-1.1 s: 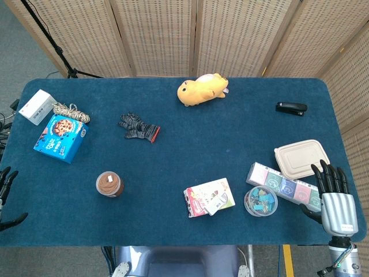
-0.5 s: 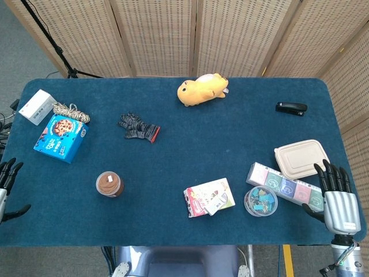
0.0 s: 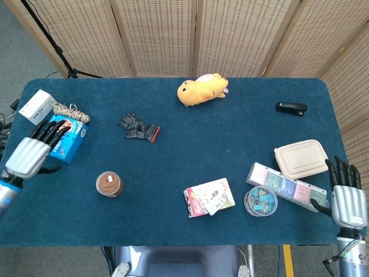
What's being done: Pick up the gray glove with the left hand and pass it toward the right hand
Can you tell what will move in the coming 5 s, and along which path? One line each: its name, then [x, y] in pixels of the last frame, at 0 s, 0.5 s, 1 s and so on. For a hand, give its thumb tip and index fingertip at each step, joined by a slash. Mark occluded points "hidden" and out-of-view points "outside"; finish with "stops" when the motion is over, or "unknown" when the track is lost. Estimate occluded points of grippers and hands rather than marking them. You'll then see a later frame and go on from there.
gray knit glove with red cuff: [139, 128] [139, 128] [139, 128] [139, 128] [140, 129] [141, 131] [143, 127] [149, 133] [166, 142] [189, 150] [195, 150]
left robot hand: [61, 167]/[70, 127] [100, 144]/[114, 108] [115, 139]/[129, 106] [128, 140]/[143, 111] [131, 134]/[141, 118] [134, 133]/[138, 124] [136, 128]/[139, 121] [141, 131]/[144, 124] [157, 138]/[161, 131] [178, 146]/[184, 138] [185, 145]/[190, 138]
right robot hand: [311, 200]/[326, 160] [319, 197]/[335, 157] [324, 194]/[340, 155] [327, 193]/[344, 153] [327, 192]/[345, 153] [327, 192]/[343, 153] [324, 194]/[340, 154] [307, 196]/[313, 156] [285, 198]/[279, 160] [263, 199]/[246, 164] [242, 201]/[224, 166]

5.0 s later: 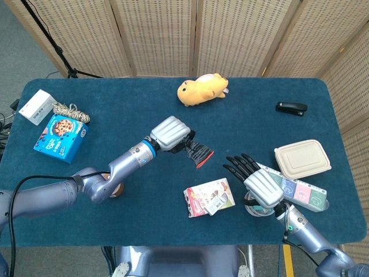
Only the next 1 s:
gray knit glove with red cuff: [195, 150] [199, 154] [201, 155]
left robot hand: [185, 145]/[190, 138] [190, 149]/[195, 141] [194, 150]/[199, 144]
right robot hand: [242, 201]/[224, 166] [232, 199]/[215, 166] [226, 198]/[211, 167]

